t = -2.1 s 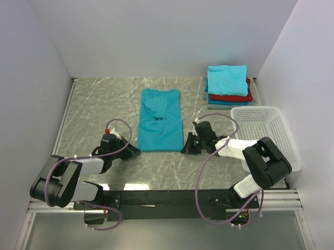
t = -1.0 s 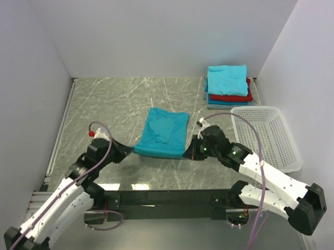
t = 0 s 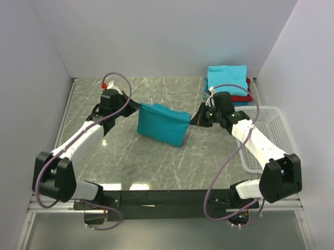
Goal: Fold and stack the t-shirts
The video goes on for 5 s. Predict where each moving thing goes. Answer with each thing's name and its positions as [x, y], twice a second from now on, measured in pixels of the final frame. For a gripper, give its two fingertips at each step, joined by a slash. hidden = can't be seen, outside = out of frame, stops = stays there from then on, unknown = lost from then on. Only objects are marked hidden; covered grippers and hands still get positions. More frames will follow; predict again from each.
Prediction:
robot's left gripper: [140, 105]/[140, 105] [147, 98]/[147, 98] [149, 96]/[149, 96] [147, 99]/[155, 93] [149, 99]/[159, 93] [152, 123]/[161, 116] [149, 138]/[158, 132] [146, 127]/[157, 122] [146, 122]/[157, 116] [145, 119]/[156, 114] [110, 101]/[125, 94]
robot's right gripper: [190, 123]/[190, 123] [191, 119]/[191, 119] [190, 113]/[190, 113] [187, 109]/[195, 113] [181, 114]/[191, 118] [163, 130]/[173, 133] [168, 135]/[178, 137] [176, 125]/[189, 125] [175, 123]/[188, 124] [174, 125]/[186, 126] [171, 125]/[179, 125]

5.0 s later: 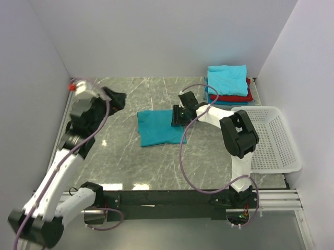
teal t-shirt: [162, 128] [157, 128] [171, 120] [182, 106] [193, 90] [204, 74] [210, 70] [216, 67] [220, 67] [223, 71] [225, 74]
robot's left gripper: [110, 101]/[125, 94] [96, 119]/[109, 108] [104, 125]/[116, 115] [104, 125]/[117, 115] [101, 125]/[114, 115] [99, 125]/[112, 114] [99, 125]/[112, 114] [100, 126]/[113, 115] [102, 127]/[114, 116] stops
robot's right gripper: [171, 125]/[179, 125] [171, 124]/[171, 124] [183, 112]/[183, 112] [198, 95]/[199, 95] [205, 76]/[205, 76] [210, 65]/[210, 65] [215, 63]/[215, 63] [221, 56]/[221, 56] [227, 57]/[227, 57] [229, 63]/[229, 63] [233, 65]/[233, 65]

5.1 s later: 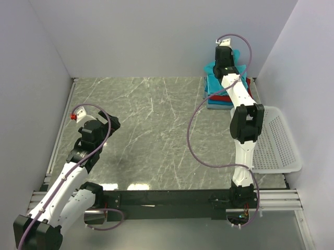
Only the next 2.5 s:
teal t-shirt: [225, 74] [228, 77] [229, 78] stops
robot's right gripper: [233, 66]/[234, 66] [237, 71]/[237, 71] [240, 73]/[241, 73] [241, 71]/[255, 72] [243, 66]/[260, 70] [233, 98]/[249, 106]

